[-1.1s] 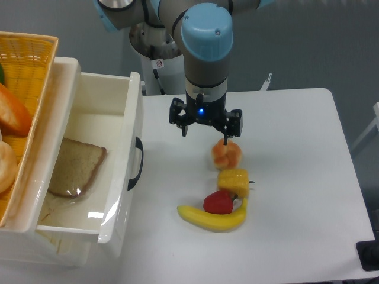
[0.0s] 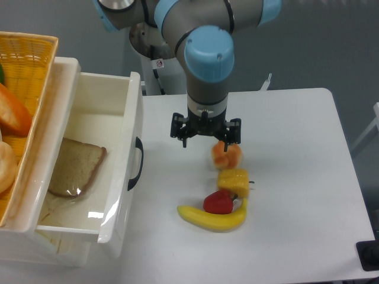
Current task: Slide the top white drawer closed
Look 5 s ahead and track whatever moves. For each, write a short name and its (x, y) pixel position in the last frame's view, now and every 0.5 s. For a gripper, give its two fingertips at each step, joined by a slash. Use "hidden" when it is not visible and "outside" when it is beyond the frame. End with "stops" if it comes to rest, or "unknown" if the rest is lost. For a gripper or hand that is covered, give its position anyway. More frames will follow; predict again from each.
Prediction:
white drawer with black handle: (92, 159) (92, 159) (92, 159) (92, 159) (92, 159) (92, 159) (88, 158) (80, 158) (70, 157) (56, 156) (49, 156)
slice of brown bread: (75, 167) (75, 167) (75, 167) (75, 167) (75, 167) (75, 167) (72, 167) (65, 167) (57, 166) (45, 164) hidden
gripper: (225, 147)/(188, 143) (217, 158)/(182, 155) (206, 171)/(172, 166) (193, 176)/(161, 170) (187, 177)/(155, 171) (185, 177)/(153, 171) (183, 177)/(150, 170) (177, 177)/(145, 169) (166, 176)/(133, 168) (152, 178)/(119, 167) (145, 178)/(112, 166)

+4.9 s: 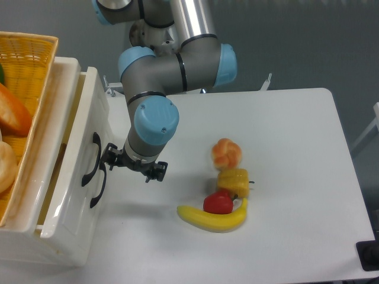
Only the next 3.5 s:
gripper: (147, 178)/(114, 167) (143, 177)/(110, 166) (142, 177)/(109, 166) (142, 177)/(109, 166) (143, 177)/(110, 166) (162, 179)/(128, 169) (208, 173)/(173, 163) (250, 144)/(213, 133)

